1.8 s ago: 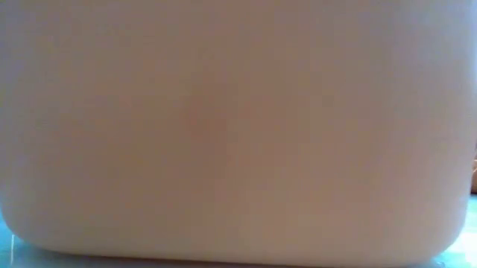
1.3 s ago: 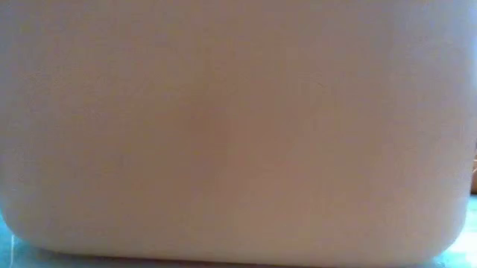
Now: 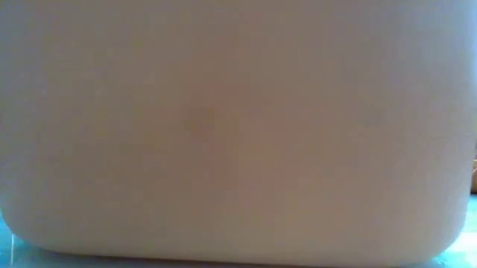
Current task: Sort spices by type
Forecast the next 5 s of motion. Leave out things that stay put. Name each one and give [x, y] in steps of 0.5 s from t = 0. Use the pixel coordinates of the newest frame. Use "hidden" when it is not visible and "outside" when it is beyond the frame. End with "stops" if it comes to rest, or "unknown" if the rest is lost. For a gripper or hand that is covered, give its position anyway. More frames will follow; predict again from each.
pink plastic bin: [237, 128] [236, 127] [237, 122] [243, 121] [248, 121] [254, 120] stops

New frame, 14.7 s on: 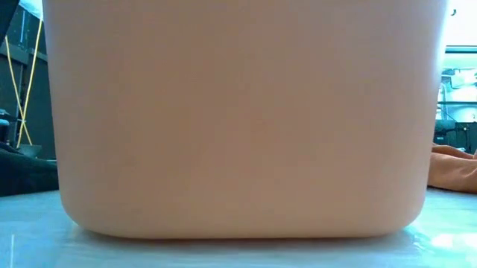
pink plastic bin: [244, 115] [244, 115] [244, 115] [244, 115] [244, 115] [244, 115] [245, 114] [248, 113] [245, 102] [240, 88] [237, 80]

